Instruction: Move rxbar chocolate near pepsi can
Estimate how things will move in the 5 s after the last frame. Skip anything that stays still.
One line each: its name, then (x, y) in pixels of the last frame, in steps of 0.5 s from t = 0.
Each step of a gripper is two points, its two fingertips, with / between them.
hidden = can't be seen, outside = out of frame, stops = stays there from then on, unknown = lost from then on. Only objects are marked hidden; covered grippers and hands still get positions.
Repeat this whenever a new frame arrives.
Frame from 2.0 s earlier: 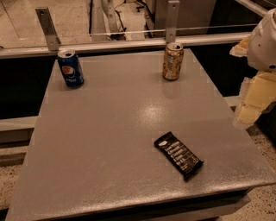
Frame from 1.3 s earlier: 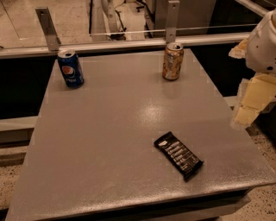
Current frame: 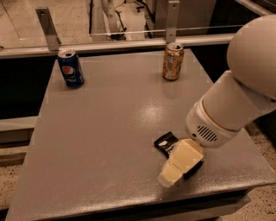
black rxbar chocolate bar: (179, 156) (178, 155) (177, 157) (176, 162) (172, 174) stops
robot gripper with yellow fingers: (164, 182)/(194, 113) (160, 177)/(187, 131) (164, 169)/(181, 143) (168, 163)/(176, 150) (166, 163)/(173, 153) (171, 151)/(177, 140) (171, 150)/(183, 122) (168, 175)/(192, 113) (163, 194)/(188, 126) (156, 203)/(180, 144) (156, 196)/(176, 158)

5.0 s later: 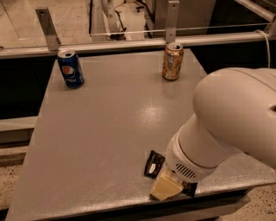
black rxbar chocolate bar: (172, 173) (170, 176) (167, 186) (172, 151) (177, 125) (167, 114) (144, 92) (124, 82) (115, 83) (107, 84) (103, 83)
robot gripper with yellow fingers: (156, 196)/(176, 158) (162, 185)/(171, 168) (158, 193)/(170, 172) (163, 159)/(174, 139) (170, 133)/(179, 113) (160, 122)/(169, 103) (137, 100)/(145, 82) (118, 88)/(126, 73) (108, 90)/(116, 75) (101, 90)/(109, 76) (97, 89)/(105, 76)

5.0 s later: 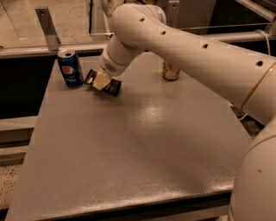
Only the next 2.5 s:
robot gripper with yellow fingers: (97, 89)/(105, 76) (90, 92)/(105, 69) (88, 98)/(106, 60) (103, 98)/(121, 56) (127, 97)/(147, 56) (156, 99)/(170, 58)

